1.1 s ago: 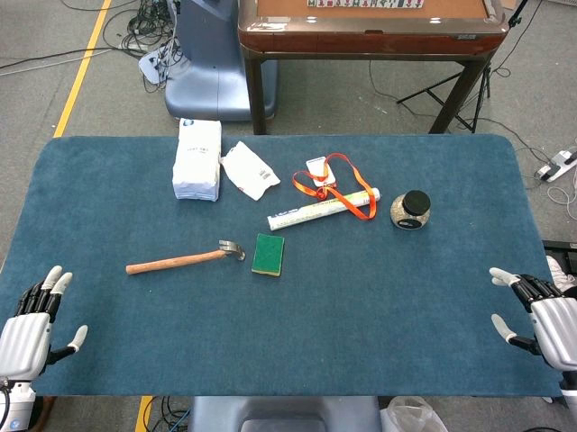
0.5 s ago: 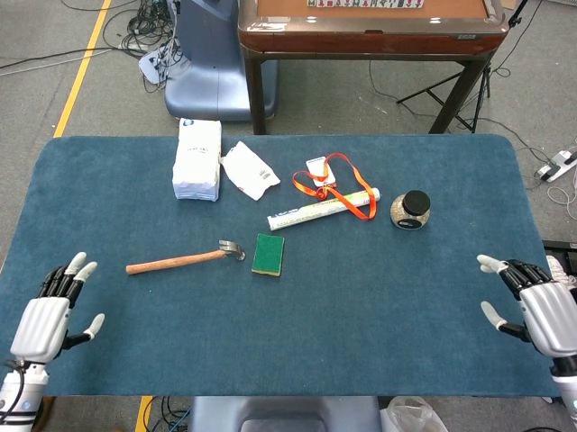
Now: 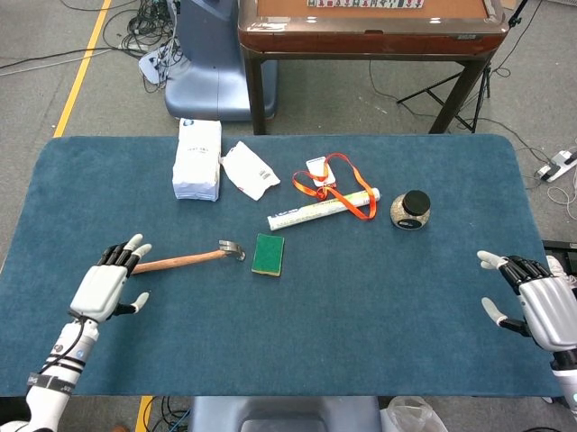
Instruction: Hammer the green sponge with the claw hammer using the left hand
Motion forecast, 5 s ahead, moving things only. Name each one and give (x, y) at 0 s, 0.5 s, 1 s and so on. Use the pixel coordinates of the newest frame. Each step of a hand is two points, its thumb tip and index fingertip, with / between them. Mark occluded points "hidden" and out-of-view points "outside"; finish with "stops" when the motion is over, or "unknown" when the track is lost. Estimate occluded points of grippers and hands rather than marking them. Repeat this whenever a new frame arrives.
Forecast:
wooden-handled claw hammer: (188, 258) (188, 258) (188, 258) (188, 258) (188, 258) (188, 258) (188, 260) (189, 254) (189, 251) (192, 244) (206, 244)
left robot hand: (147, 293)/(150, 246) (176, 279)/(181, 241) (189, 274)/(192, 242) (197, 274)/(199, 245) (201, 271)/(205, 247) (204, 266)/(207, 247) (206, 263)/(209, 248) (207, 258)/(211, 243) (210, 255)/(213, 241) (216, 251)/(221, 239) (228, 252)/(235, 242)
right robot hand: (483, 299)/(478, 253) (487, 300)/(483, 254) (491, 302)/(485, 256) (496, 304)/(491, 257) (498, 305)/(496, 258) (501, 305)/(499, 259) (502, 304)/(500, 258) (503, 304)/(501, 258) (499, 303)/(497, 257) (498, 302)/(495, 256) (494, 302)/(491, 257)

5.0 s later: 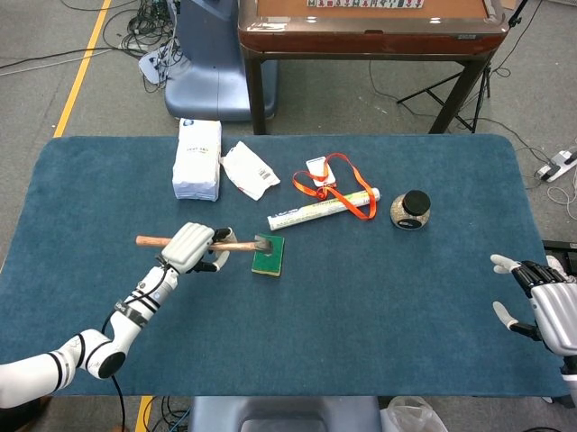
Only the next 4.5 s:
wooden-handled claw hammer: (206, 244) (219, 253) (206, 245) (210, 252) (207, 247) (207, 250) (197, 250) (175, 250) (174, 265) (175, 269)
left robot hand: (228, 252)/(235, 242) (238, 261)/(246, 250) (228, 252)/(234, 242) (230, 259)/(236, 249) (228, 254)/(234, 244) (228, 257)/(234, 247) (219, 255)/(224, 245) (197, 255)/(203, 244) (187, 262)/(193, 223) (134, 272)/(128, 226)

